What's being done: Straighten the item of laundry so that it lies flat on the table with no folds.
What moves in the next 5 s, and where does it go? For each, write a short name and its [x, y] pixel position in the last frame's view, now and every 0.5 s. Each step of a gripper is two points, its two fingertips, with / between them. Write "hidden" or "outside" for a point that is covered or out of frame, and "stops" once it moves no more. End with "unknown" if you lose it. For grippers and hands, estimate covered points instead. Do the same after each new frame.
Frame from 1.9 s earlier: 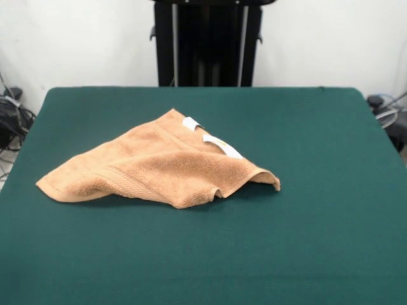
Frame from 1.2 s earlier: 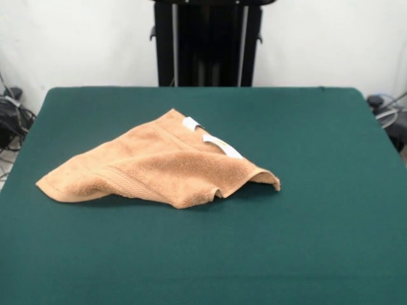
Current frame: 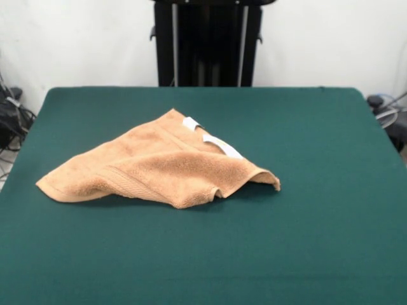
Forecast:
robot gripper: outside [17, 105]/[47, 89] [7, 85]/[38, 71] [5, 72]/[37, 61] [36, 78]/[66, 66] [69, 86]/[96, 73] [98, 99]/[122, 83] [127, 104]/[147, 85] [158, 104]/[174, 84] [202, 104]/[212, 83] [227, 104]/[227, 83]

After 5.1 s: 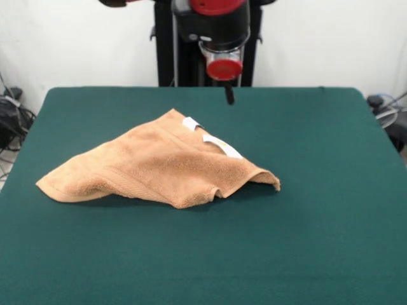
robot gripper: [231, 104]/[229, 83] [232, 125]/[228, 102] [222, 157]/[220, 131] [207, 181]/[205, 155] [198, 195]/[197, 168] [200, 201]/[198, 174] [198, 213]/[195, 186] [193, 222]/[190, 194] [193, 222]/[190, 194] [186, 214]/[185, 205] [170, 208]/[169, 200]

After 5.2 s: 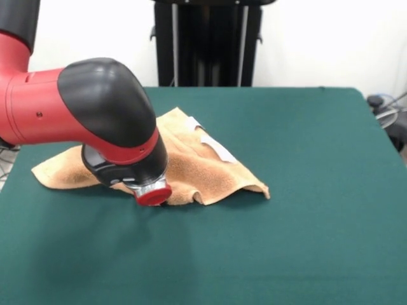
orange towel: [154, 163] [152, 163] [147, 163] [134, 164] [130, 164] [130, 166] [130, 167] [123, 169] [111, 177] [108, 186] [112, 198]
robot gripper: [163, 205]/[162, 198] [159, 203]/[158, 196] [128, 193]/[128, 186] [99, 175]/[100, 169] [94, 168]/[96, 161] [97, 172]/[98, 165] [96, 175]/[98, 168] [80, 170]/[83, 162] [59, 162]/[63, 154] [69, 167]/[73, 159] [98, 187]/[100, 173]

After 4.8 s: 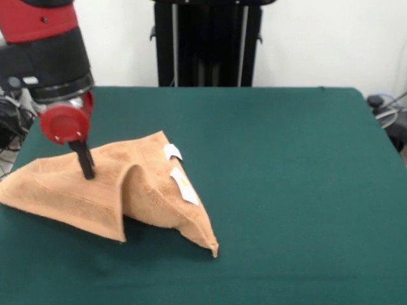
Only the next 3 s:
orange towel: [112, 193] [112, 205] stops
robot gripper: [90, 179]/[93, 170] [110, 199]/[112, 177] [105, 198]/[107, 176] [92, 198]/[94, 176] [82, 208]/[86, 185] [82, 214]/[87, 189] [81, 214]/[87, 189]

